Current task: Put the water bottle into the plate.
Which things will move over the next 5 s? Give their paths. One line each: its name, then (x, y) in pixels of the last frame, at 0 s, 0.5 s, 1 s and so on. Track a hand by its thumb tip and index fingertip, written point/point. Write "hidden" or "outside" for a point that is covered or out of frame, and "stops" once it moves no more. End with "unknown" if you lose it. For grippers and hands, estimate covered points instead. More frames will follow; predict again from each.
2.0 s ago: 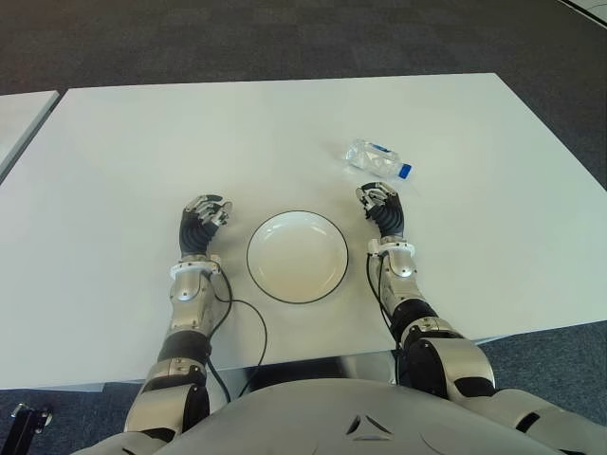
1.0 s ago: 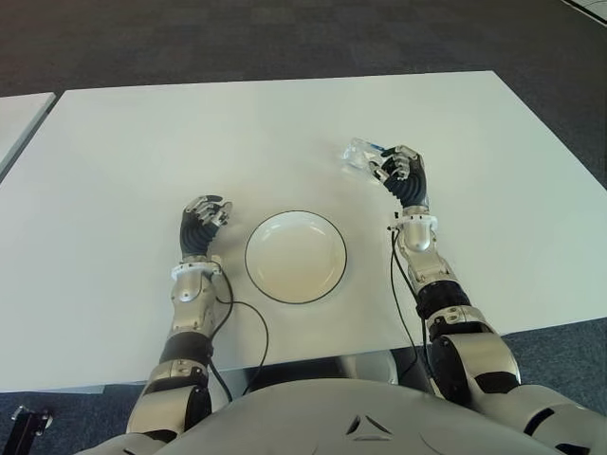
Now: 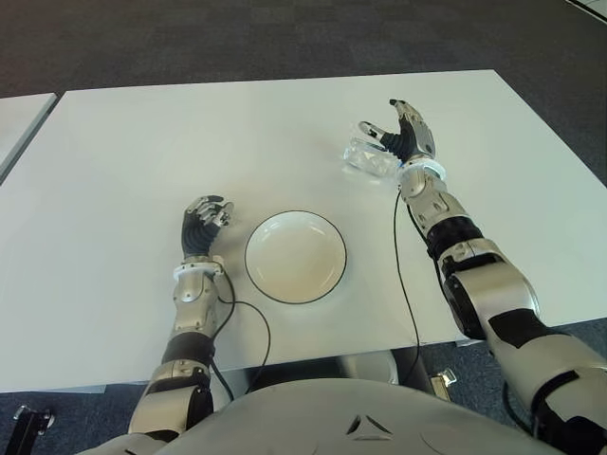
clear water bottle with blue cap: (376, 159) (376, 159) (376, 159) (368, 164) (364, 166) stops
right robot hand: (360, 124)/(391, 101) (360, 138)/(388, 121) (362, 157)/(388, 143) (357, 182)/(383, 163) (362, 192)/(384, 169) (366, 195)/(385, 169) (368, 196)/(385, 168) (369, 196)/(387, 168) (368, 190)/(389, 167) (367, 184)/(390, 167) (364, 175)/(387, 167)

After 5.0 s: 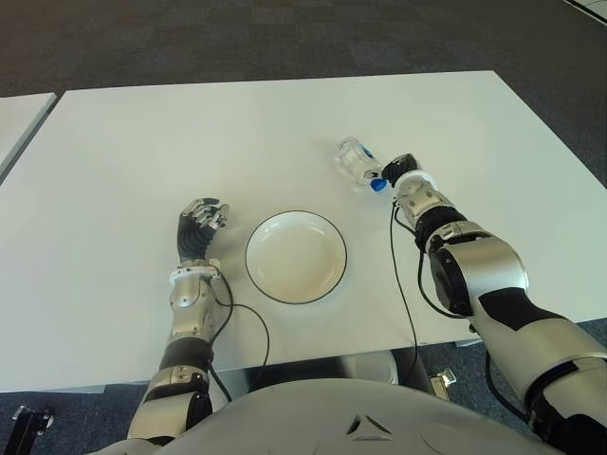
clear water bottle with blue cap: (360, 164) (355, 162) (348, 165) (341, 167) (336, 168) (336, 168) (335, 168) (334, 168) (332, 168) (330, 170) (328, 174)
left robot hand: (227, 206)/(218, 201) (227, 206)/(218, 201) (229, 205)/(220, 200) (227, 205)/(218, 200) (227, 206)/(218, 201) (226, 207)/(217, 202) (223, 210)/(213, 205) (220, 214)/(211, 209) (218, 218)/(208, 213) (215, 221)/(206, 216) (212, 223)/(203, 218)
right robot hand: (364, 175)/(387, 167) (363, 159)/(378, 159) (369, 150)/(377, 152) (366, 143)/(371, 141) (354, 118)/(370, 104) (340, 112)/(360, 96) (331, 118)/(349, 103) (322, 138)/(339, 121) (314, 158)/(329, 140) (308, 171)/(321, 152) (308, 172)/(322, 152)

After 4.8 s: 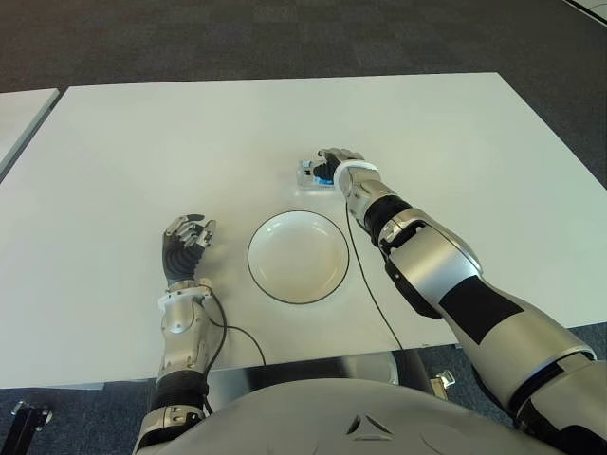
left robot hand: (213, 222)/(204, 217) (211, 224)/(201, 220) (209, 226)/(199, 222) (208, 227)/(198, 223) (207, 227)/(197, 223) (207, 227)/(196, 222) (205, 227)/(194, 222) (203, 227)/(192, 223) stops
right robot hand: (305, 173)/(319, 154) (312, 171)/(327, 151) (313, 173)/(325, 146) (316, 176)/(321, 144) (320, 181)/(318, 145) (323, 186)/(315, 146) (320, 189)/(315, 152) (316, 193)/(315, 158) (314, 194)/(314, 161) (310, 192)/(311, 160) (306, 189)/(311, 162)

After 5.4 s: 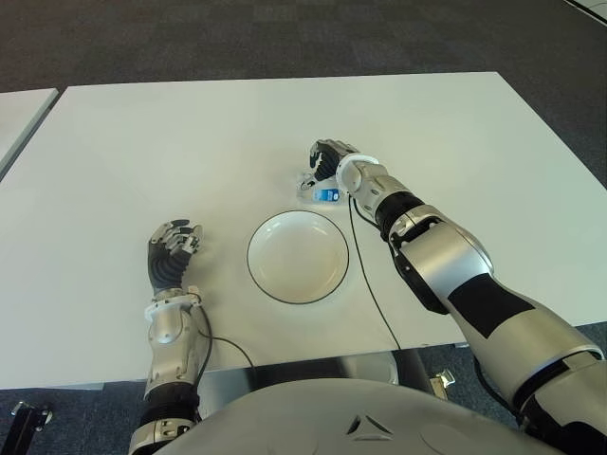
right robot hand: (303, 188)/(312, 165) (299, 181)/(308, 161) (294, 172)/(304, 155) (300, 164)/(309, 145) (306, 156)/(313, 134) (303, 142)/(307, 102) (298, 126)/(307, 85) (297, 136)/(308, 99) (298, 152)/(308, 119) (299, 168)/(309, 139) (301, 181)/(311, 151)

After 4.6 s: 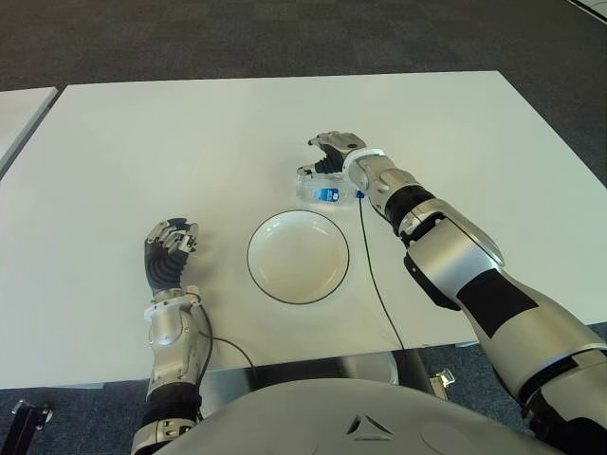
clear water bottle with blue cap: (329, 189) (330, 190) (330, 191) (331, 192) (333, 193) (333, 193) (334, 193) (334, 191) (332, 184) (330, 182) (313, 161)
left robot hand: (195, 225)/(186, 221) (191, 228)/(182, 224) (187, 232)/(178, 228) (183, 235)/(174, 231) (180, 239)/(170, 234) (180, 241)/(170, 237) (180, 244)/(171, 240) (178, 243)/(169, 239) (180, 238)/(169, 234) (181, 236)/(171, 231) (184, 233)/(173, 228)
right robot hand: (299, 172)/(309, 143) (302, 184)/(311, 153) (304, 196)/(314, 163) (307, 209)/(316, 173) (316, 212)/(318, 173) (315, 212)/(321, 175) (314, 211)/(323, 177) (313, 208)/(325, 174) (310, 201)/(325, 171) (307, 197)/(325, 169) (293, 182)/(308, 145)

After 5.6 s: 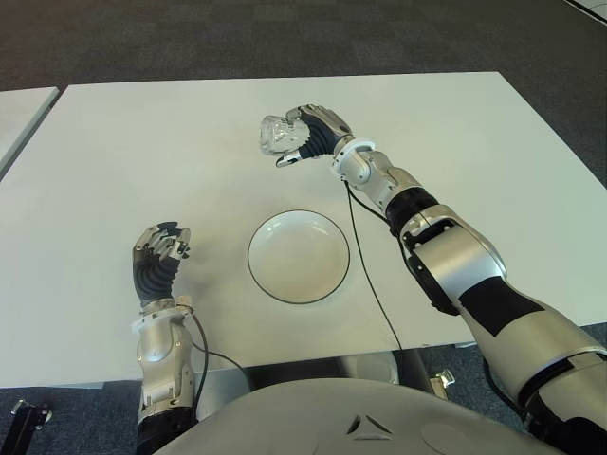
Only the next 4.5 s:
clear water bottle with blue cap: (293, 137) (284, 180) (297, 230) (311, 254) (316, 262) (314, 264) (308, 264) stops
white plate with dark rim: (298, 257) (298, 257) (298, 257) (304, 256) (309, 257) (308, 262) stops
left robot hand: (187, 229)/(176, 225) (190, 230)/(179, 226) (192, 229)/(181, 225) (191, 229)/(181, 225) (191, 229)/(180, 225) (191, 229)/(180, 225) (191, 229)/(180, 224) (193, 226)/(183, 221) (198, 220)/(187, 216) (201, 214)/(190, 210)
right robot hand: (277, 164)/(287, 118) (281, 211)/(273, 159) (303, 260)/(279, 214) (325, 284)/(292, 242) (334, 293)/(295, 256) (324, 297)/(282, 263) (308, 294)/(265, 257) (289, 263)/(245, 223) (270, 200)/(234, 148) (288, 168)/(279, 97)

